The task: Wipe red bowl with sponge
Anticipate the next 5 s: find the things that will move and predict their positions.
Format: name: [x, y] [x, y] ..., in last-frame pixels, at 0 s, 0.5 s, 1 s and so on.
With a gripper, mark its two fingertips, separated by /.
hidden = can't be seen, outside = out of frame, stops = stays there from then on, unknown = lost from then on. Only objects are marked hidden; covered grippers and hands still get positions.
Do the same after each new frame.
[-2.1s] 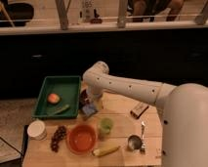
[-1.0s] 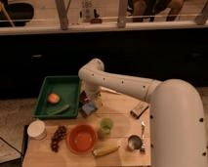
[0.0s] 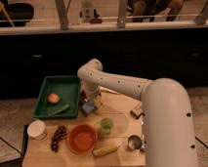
blue sponge: [88, 108] [85, 110] [83, 112] [82, 115] [81, 119] [79, 123] [76, 130] [80, 134] [82, 135] [80, 131] [73, 135]
robot's right gripper: [92, 103]/[91, 102] [87, 105]/[86, 104] [85, 106]/[84, 105] [84, 110]/[83, 109] [82, 113]/[81, 113] [79, 118]/[77, 118] [73, 126]/[72, 126] [75, 133]/[73, 133] [82, 131]/[80, 131] [79, 125]/[78, 125] [68, 132]/[67, 132]

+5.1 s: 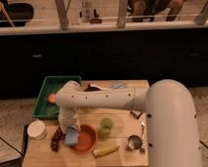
blue sponge: [72, 136] [79, 141] [83, 136] [81, 132] [83, 133] [86, 135] [86, 135] [81, 137] [84, 138] [86, 134] [81, 134]
red bowl: [82, 139] [81, 138] [82, 139] [82, 139] [82, 139] [82, 139] [82, 138] [83, 137] [84, 137] [84, 137] [86, 135]
robot's right gripper: [68, 134]/[66, 134] [76, 138]/[75, 138] [80, 130]/[79, 130] [75, 128]/[73, 129] [72, 135]/[71, 136] [82, 135]/[81, 135] [84, 128]/[82, 128] [76, 132]/[74, 133] [80, 136]/[78, 136] [85, 130]/[84, 130] [77, 131]/[75, 131]

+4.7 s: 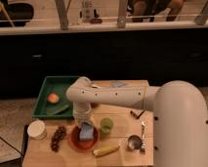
blue sponge: [86, 132] [78, 136] [82, 133] [85, 130] [88, 128] [87, 129] [89, 129] stops
red bowl: [84, 137] [87, 134] stops
robot's right gripper: [84, 129]/[82, 129] [75, 133]/[73, 134] [81, 136]/[80, 136] [89, 129]/[87, 129] [85, 125]/[83, 125] [79, 127]/[77, 127] [87, 126]/[85, 126] stops

